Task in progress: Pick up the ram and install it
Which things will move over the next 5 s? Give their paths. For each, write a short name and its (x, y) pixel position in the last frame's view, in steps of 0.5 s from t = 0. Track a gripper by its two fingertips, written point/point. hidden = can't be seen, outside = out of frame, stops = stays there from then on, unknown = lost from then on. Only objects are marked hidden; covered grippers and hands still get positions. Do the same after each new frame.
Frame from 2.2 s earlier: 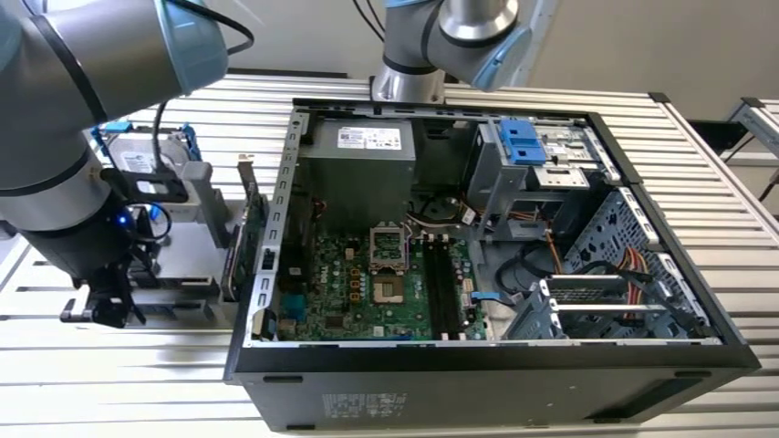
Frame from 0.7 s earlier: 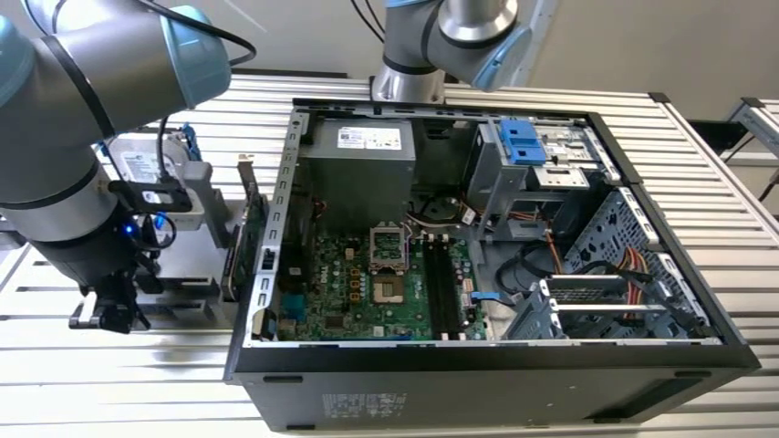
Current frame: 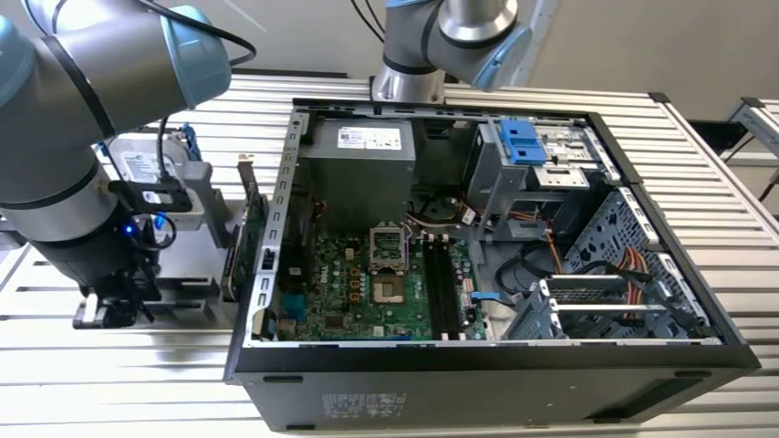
RAM stick: (145, 305) (145, 305) (145, 305) (145, 305) (144, 305) (143, 305) (140, 303) (138, 301) (135, 299) (132, 297) (128, 294)
gripper: (148, 312)/(148, 312) (148, 312)/(148, 312) (148, 312)/(148, 312) (148, 312)/(148, 312) (148, 312)/(148, 312) (147, 310)/(147, 310) (145, 308)/(145, 308) (143, 305)/(143, 305) (141, 302)/(141, 302) (138, 300)/(138, 300) (136, 297)/(136, 297)

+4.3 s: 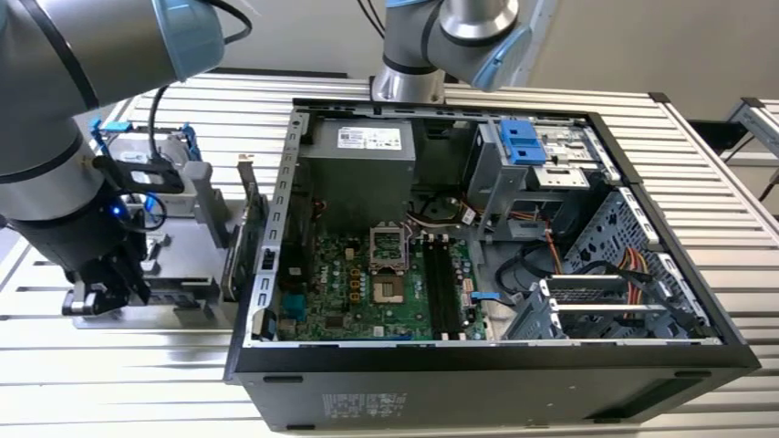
RAM stick: (134, 298) (130, 295) (126, 292) (123, 289) (120, 287) (117, 285) (115, 282) (113, 281) stops
gripper: (139, 301)/(139, 301) (137, 298)/(137, 298) (135, 295)/(135, 295) (132, 292)/(132, 292) (130, 289)/(130, 289) (128, 286)/(128, 286) (126, 284)/(126, 284) (125, 283)/(125, 283) stops

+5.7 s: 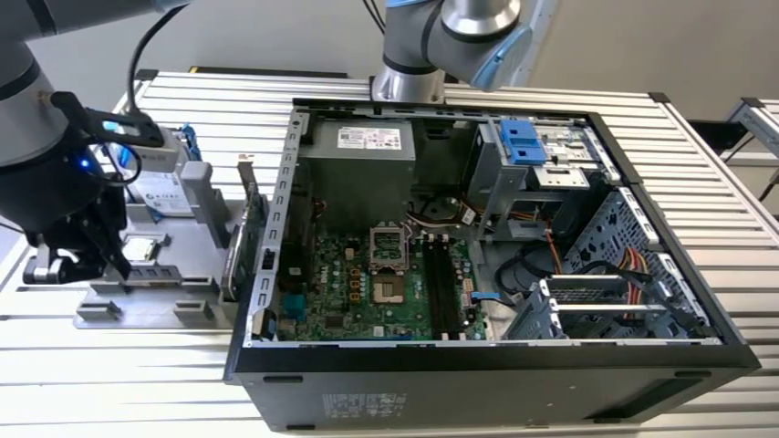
RAM stick: (106, 274) (103, 271) (101, 267) (99, 264) (96, 262) (94, 259) (92, 257) (92, 254) (92, 252) stops
gripper: (119, 275)/(119, 275) (117, 273)/(117, 273) (115, 270)/(115, 270) (112, 267)/(112, 267) (109, 263)/(109, 263) (107, 261)/(107, 261) (105, 258)/(105, 258) (103, 256)/(103, 256) (102, 253)/(102, 253) stops

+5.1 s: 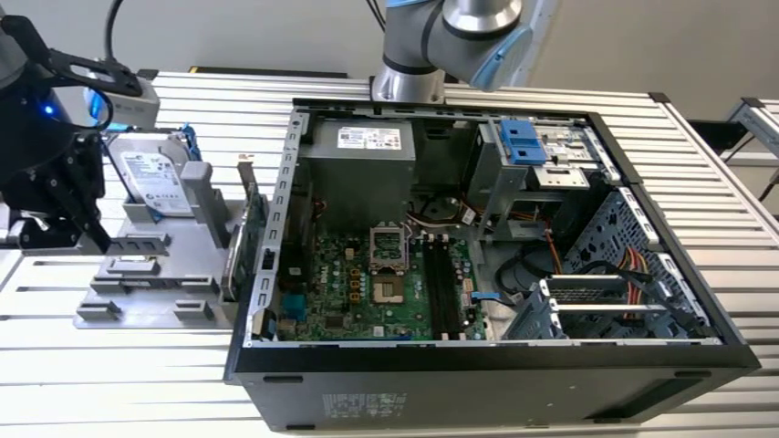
RAM stick: (92, 246) (91, 243) (89, 241) (86, 237) (82, 233) (78, 227) (75, 222) (72, 217) (68, 213) (65, 208) (63, 206)
gripper: (98, 248)/(98, 248) (95, 246)/(95, 246) (93, 243)/(93, 243) (91, 240)/(91, 240) (87, 235)/(87, 235) (83, 229)/(83, 229) (78, 224)/(78, 224) (73, 218)/(73, 218) (69, 213)/(69, 213) (66, 209)/(66, 209) (63, 205)/(63, 205)

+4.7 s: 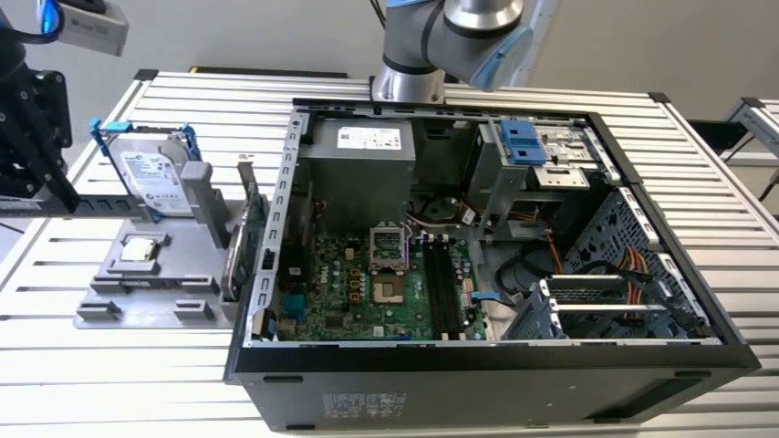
RAM stick: (65, 207) (62, 205) (63, 204) (65, 204) (70, 204) (75, 204) (80, 204) (86, 204) (93, 204) (101, 204) (110, 204)
gripper: (65, 207)/(65, 207) (63, 205)/(63, 205) (63, 205)/(63, 205) (66, 205)/(66, 205) (72, 205)/(72, 205) (79, 205)/(79, 205) (85, 204)/(85, 204) (91, 204)/(91, 204) (98, 204)/(98, 204) (107, 204)/(107, 204) (117, 204)/(117, 204)

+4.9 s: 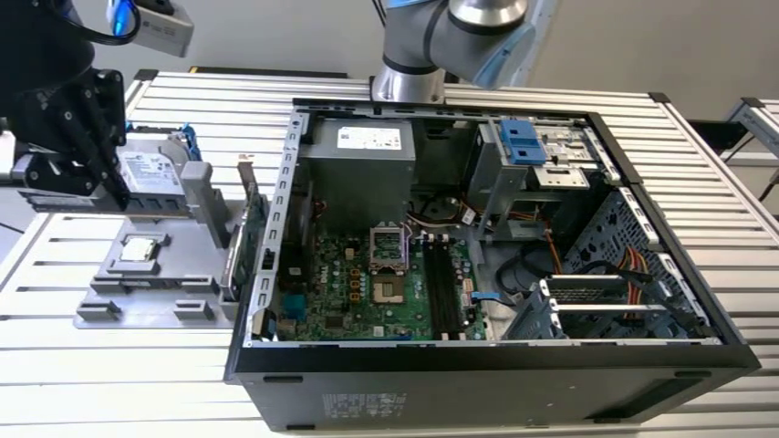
RAM stick: (108, 204) (117, 204) (126, 204) (134, 204) (143, 204) (152, 204) (161, 204) (171, 204) (180, 204) (189, 204) (198, 204)
gripper: (115, 204)/(115, 204) (124, 204)/(124, 204) (134, 204)/(134, 204) (142, 204)/(142, 204) (151, 204)/(151, 204) (160, 205)/(160, 205) (169, 205)/(169, 205) (179, 205)/(179, 205) (188, 205)/(188, 205) (197, 205)/(197, 205) (206, 205)/(206, 205)

